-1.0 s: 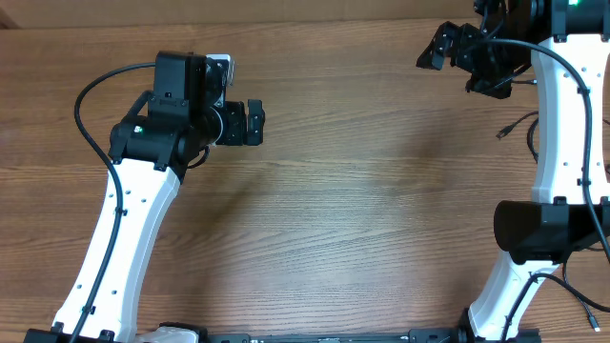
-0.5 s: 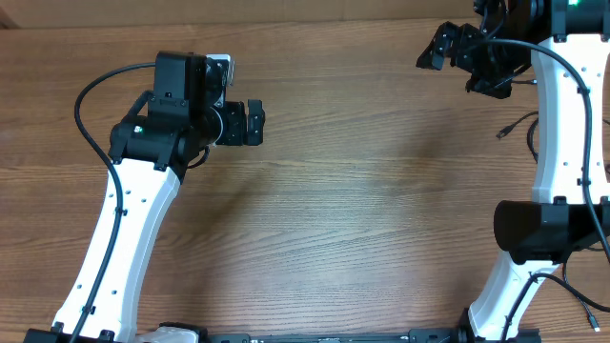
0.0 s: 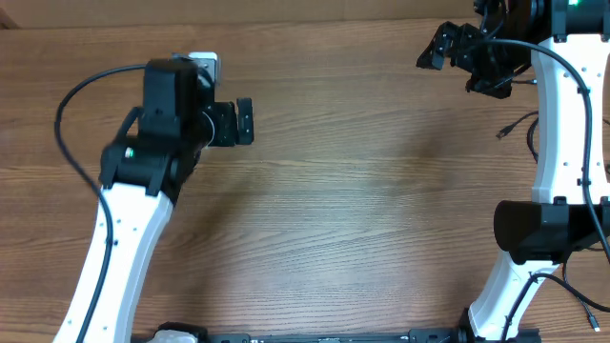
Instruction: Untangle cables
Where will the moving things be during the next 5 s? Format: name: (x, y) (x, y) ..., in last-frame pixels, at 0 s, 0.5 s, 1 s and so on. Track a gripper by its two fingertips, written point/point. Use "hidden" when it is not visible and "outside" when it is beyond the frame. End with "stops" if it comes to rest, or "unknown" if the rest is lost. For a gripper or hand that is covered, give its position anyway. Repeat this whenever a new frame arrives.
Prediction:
robot's left gripper: (198, 107)/(250, 108) (188, 125)/(242, 132) (168, 172)/(222, 179) (160, 196)/(209, 194) (159, 202)/(209, 199) (163, 199)/(215, 201) stops
robot's right gripper: (420, 67)/(464, 87) (420, 67)/(464, 87) (420, 67)/(464, 87) (420, 67)/(464, 87) (420, 67)/(464, 87) (420, 67)/(464, 87) (420, 67)/(464, 87) (420, 67)/(464, 87) (425, 62)/(473, 76) (409, 57)/(457, 56) (407, 118)/(454, 108)

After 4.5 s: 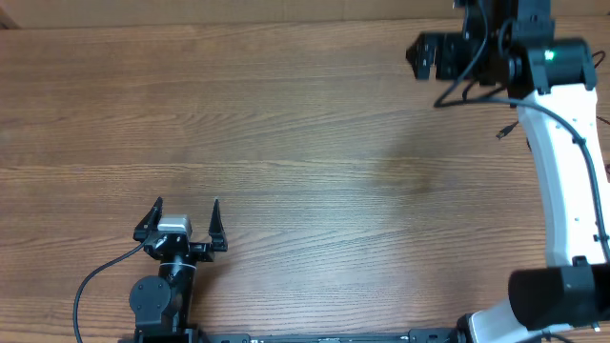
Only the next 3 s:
robot's right gripper: (409, 57)/(457, 56) (407, 118)/(454, 108) (416, 177)/(465, 162) (420, 189)/(469, 176) (425, 198)/(474, 188) stops

